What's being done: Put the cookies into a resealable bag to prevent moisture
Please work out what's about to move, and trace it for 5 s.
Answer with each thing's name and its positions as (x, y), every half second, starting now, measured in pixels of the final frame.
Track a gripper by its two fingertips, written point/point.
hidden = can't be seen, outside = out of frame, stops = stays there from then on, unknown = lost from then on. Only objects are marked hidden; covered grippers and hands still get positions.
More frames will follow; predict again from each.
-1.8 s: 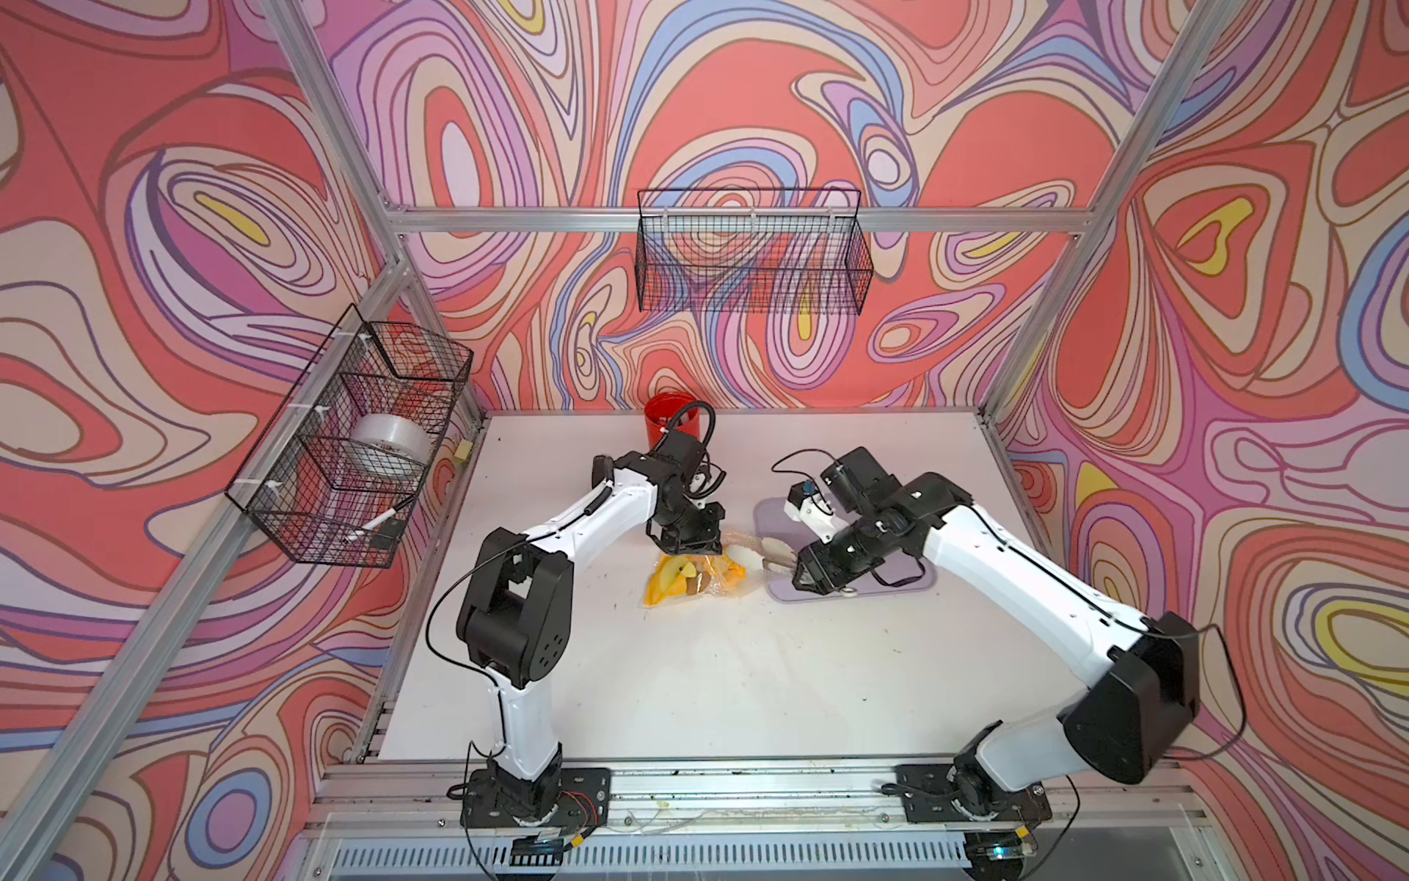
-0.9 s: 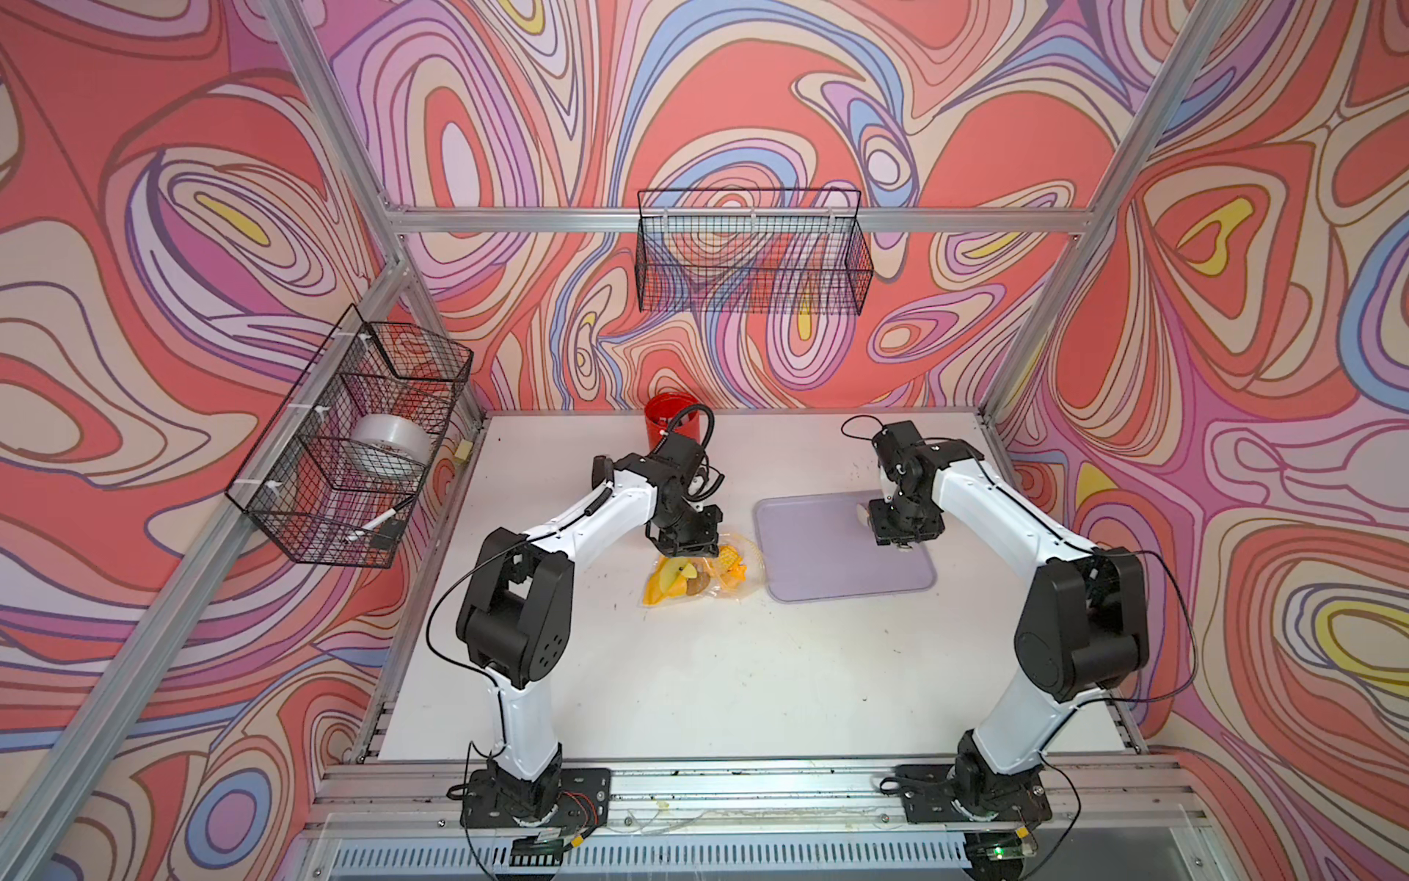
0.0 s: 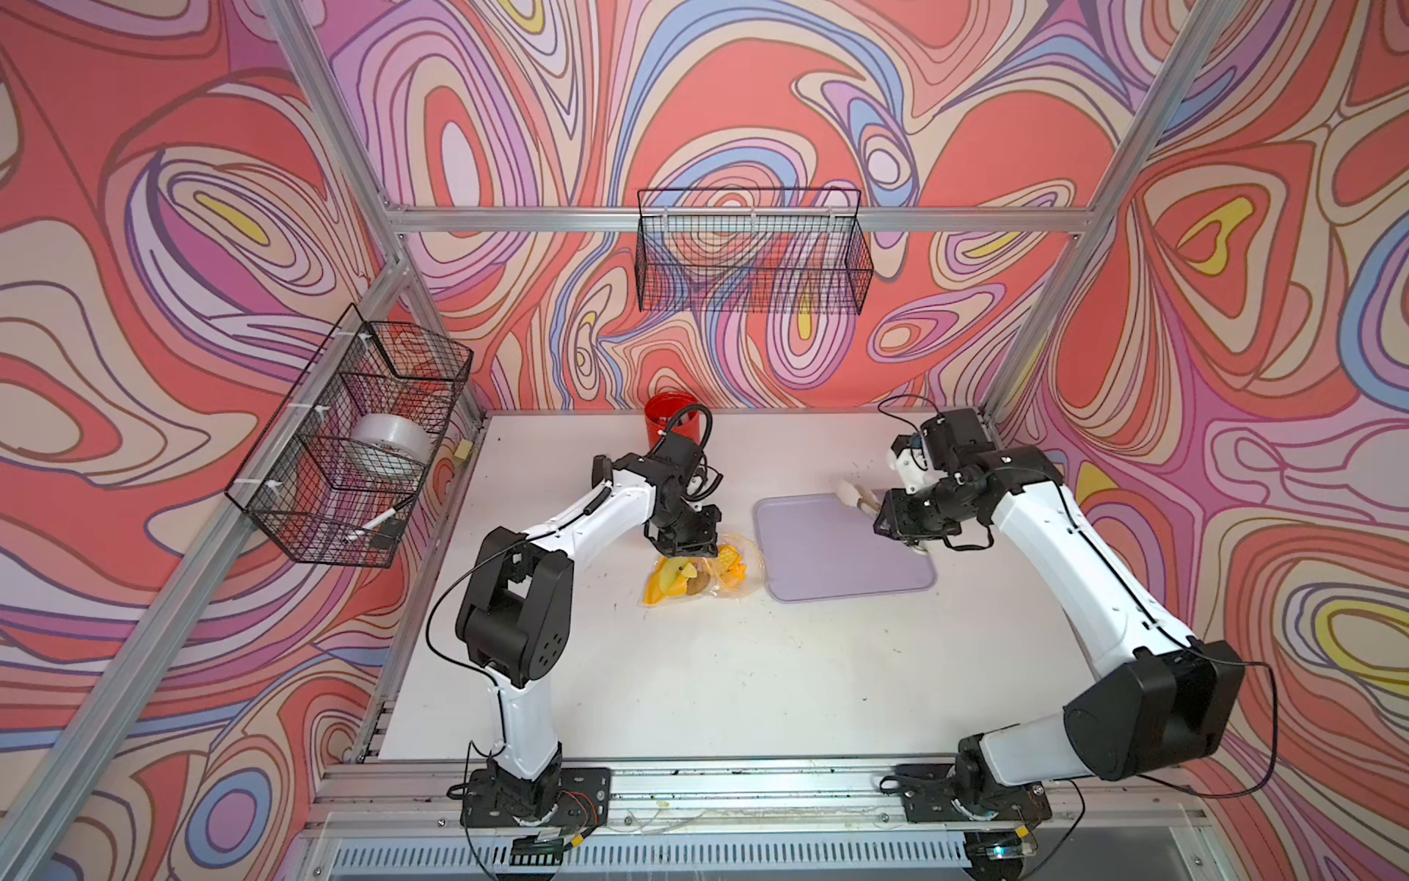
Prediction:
metal tongs with white tips: (885, 520) (797, 575) (780, 565) (828, 550) (870, 574) (870, 589) stops
robot's left gripper: (715, 555)/(716, 554) (716, 554)/(716, 554) (716, 555)/(717, 554) (717, 554)/(718, 554) (716, 555)/(717, 555) (718, 554)/(718, 554) (720, 553)/(721, 553) (720, 555)/(721, 555) (702, 556)/(723, 556) (679, 578)/(721, 611) (717, 566)/(743, 589)
robot's right gripper: (875, 530)/(892, 530) (801, 584)/(814, 580) (775, 574)/(792, 570) (831, 557)/(850, 553) (859, 594)/(882, 592) (856, 614)/(896, 615) (785, 558)/(828, 556) (744, 544)/(759, 544) (740, 524)/(741, 524) stops

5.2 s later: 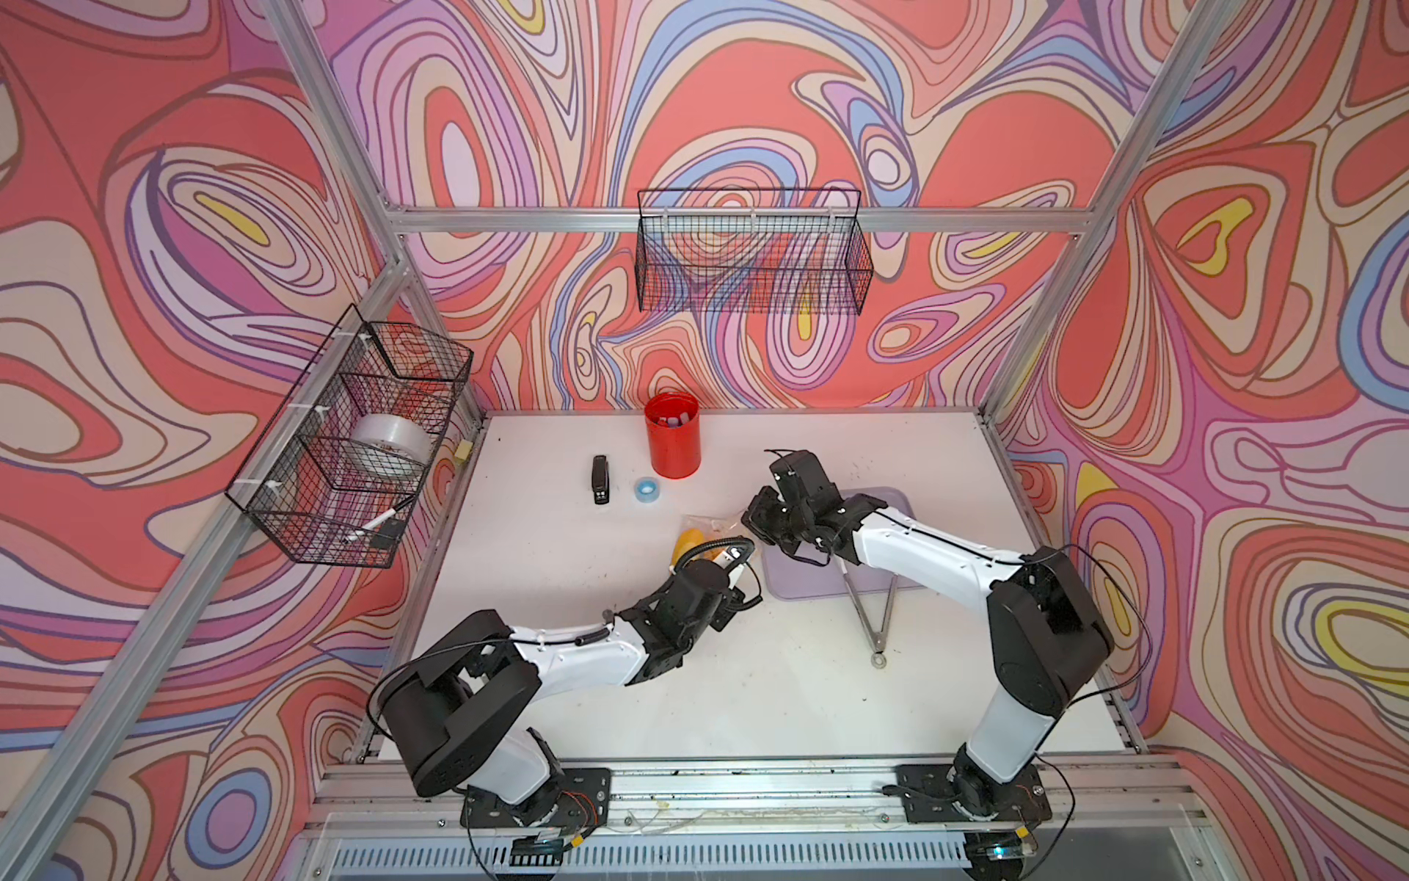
clear resealable bag with cookies: (709, 548) (704, 553) (694, 562) (691, 564) (697, 563) (718, 563) (719, 566) (712, 574) stops
robot's left gripper: (727, 569)/(728, 569) (690, 539)/(691, 539) (685, 549)/(686, 549) (684, 557)/(685, 558) (672, 547)/(672, 548) (665, 542)/(676, 561) (685, 547)/(689, 552) (674, 547)/(674, 548) (679, 566)/(679, 566) stops
robot's right gripper: (744, 519)/(745, 520) (774, 484)/(805, 481) (777, 549)/(791, 514) (729, 549)/(731, 523) (738, 530)/(738, 530) (752, 547)/(752, 547) (766, 551)/(766, 551) (763, 540)/(763, 539) (748, 560)/(749, 550) (738, 558)/(740, 547) (722, 549)/(722, 544)

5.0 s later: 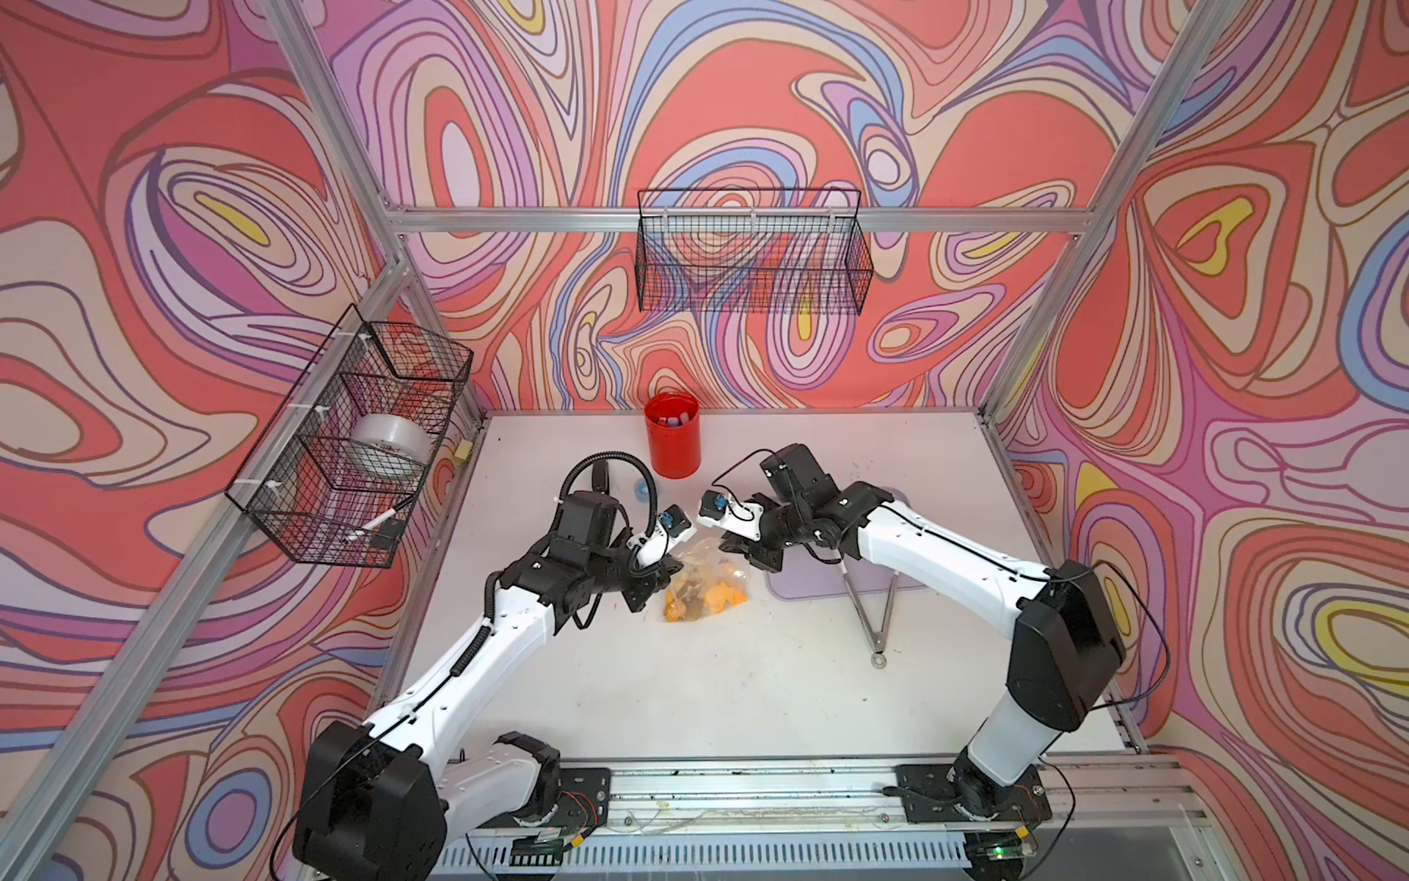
robot's right gripper: (722, 549)/(722, 544) (713, 544)/(714, 544) (725, 561)/(725, 561) (714, 552)/(717, 540) (705, 541)/(705, 540) (690, 548)/(690, 544) (676, 550)/(676, 548) (669, 547)/(669, 546) (665, 546)/(665, 543) (682, 547)/(685, 531) (713, 546)/(720, 524)

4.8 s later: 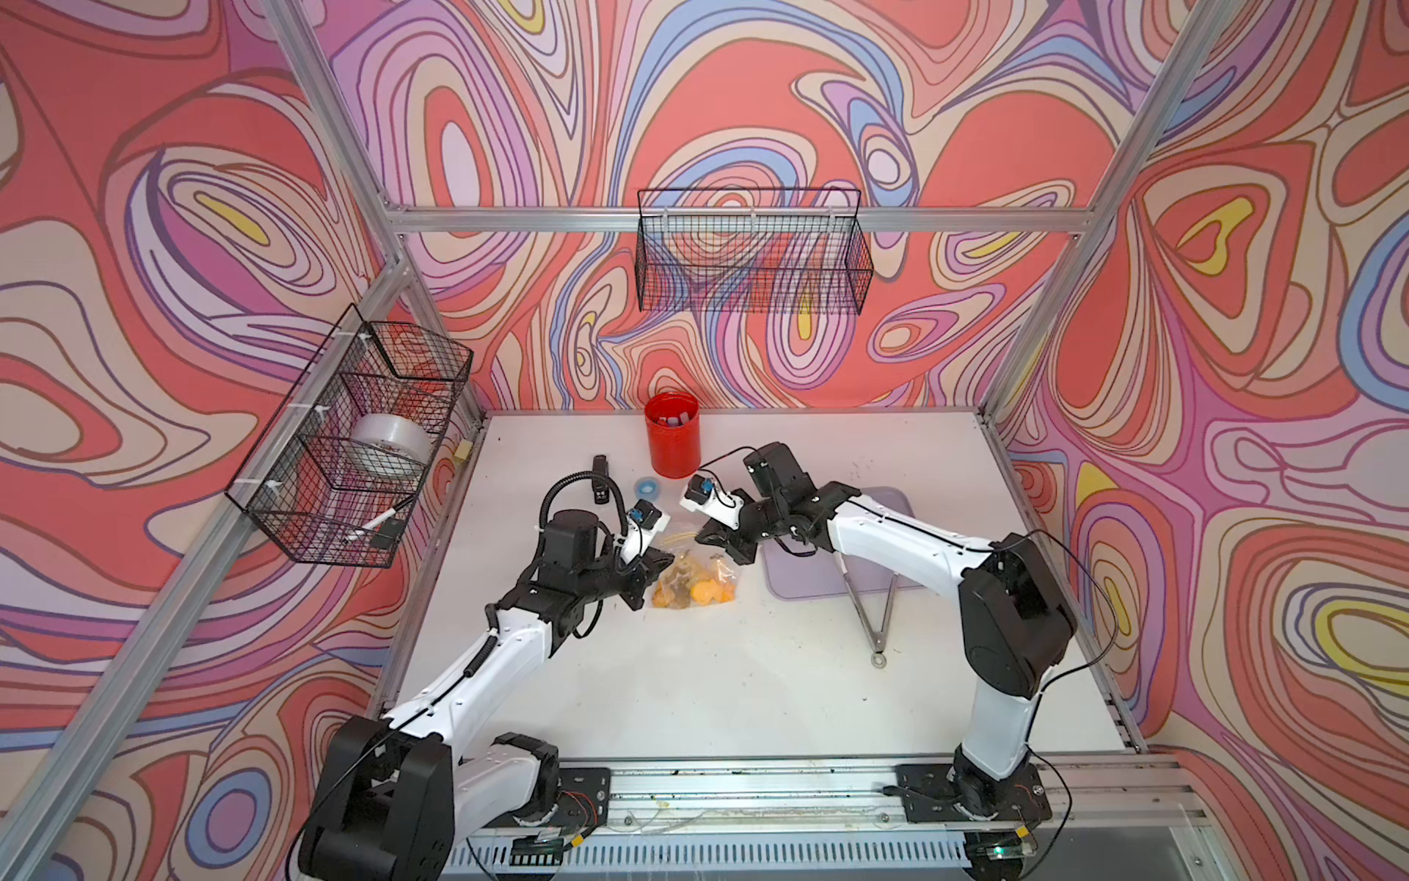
clear resealable bag with cookies: (691, 573) (699, 569) (698, 558) (697, 596) (692, 651) (689, 601) (687, 588) stops
robot's left gripper: (671, 559)/(672, 559) (661, 548)/(676, 562) (680, 527)/(681, 528) (678, 572)/(678, 573) (665, 619)/(666, 619) (647, 539)/(670, 557) (543, 438)/(611, 455) (529, 572)/(584, 568) (534, 540)/(587, 535) stops
robot's right gripper: (699, 539)/(699, 538) (742, 531)/(743, 531) (739, 532)/(739, 531) (745, 566)/(745, 566) (730, 625)/(730, 624) (719, 553)/(723, 544) (793, 461)/(840, 435) (903, 524)/(958, 529) (898, 506)/(951, 514) stops

